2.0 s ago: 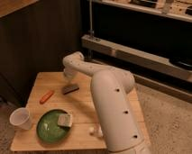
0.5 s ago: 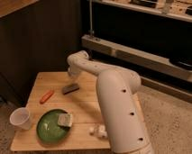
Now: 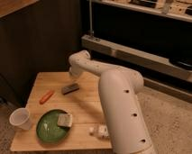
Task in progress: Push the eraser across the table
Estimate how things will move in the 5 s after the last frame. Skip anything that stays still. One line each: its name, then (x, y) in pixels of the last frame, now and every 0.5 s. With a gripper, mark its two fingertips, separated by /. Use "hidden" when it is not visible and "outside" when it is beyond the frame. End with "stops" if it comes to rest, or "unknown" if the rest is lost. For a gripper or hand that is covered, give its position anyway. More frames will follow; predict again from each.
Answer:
robot's right gripper: (73, 82)/(72, 83) (73, 82)/(72, 82) (71, 82)/(70, 83) (70, 83)/(69, 84) (70, 85)/(69, 85) (70, 87)/(69, 87) stops

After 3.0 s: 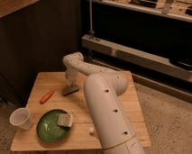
robot's right gripper: (70, 87)/(69, 88) (70, 87)/(69, 88) (71, 87)/(69, 88) (70, 87)/(69, 88) (70, 87)/(69, 88) (70, 87)/(69, 88) (70, 87)/(69, 88) (70, 87)/(69, 88) (74, 86)/(70, 88) (77, 84)/(66, 90) (78, 83)/(65, 90)

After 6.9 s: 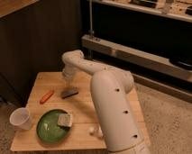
dark gray eraser: (70, 93) (70, 93) (70, 93) (70, 94) (72, 95) (73, 96) (75, 97) (76, 98) stops
robot's right gripper: (68, 86)/(63, 89) (66, 89)/(65, 90) (66, 90)/(65, 90) (66, 91)/(65, 91) (68, 92)/(67, 92) (70, 93)/(70, 93) (72, 95)/(71, 95) (75, 95)/(74, 95) (76, 94)/(75, 95) (77, 93)/(76, 93) (77, 92)/(76, 93)

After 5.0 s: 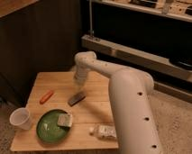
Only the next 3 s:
dark gray eraser: (77, 99) (77, 99) (77, 99) (77, 99) (78, 100) (79, 102) (80, 104)
robot's right gripper: (77, 92)/(76, 93) (75, 94)/(74, 94) (73, 94)/(72, 95) (73, 95)/(72, 96) (74, 97)/(73, 97) (75, 99)/(74, 99) (76, 100)/(75, 101)

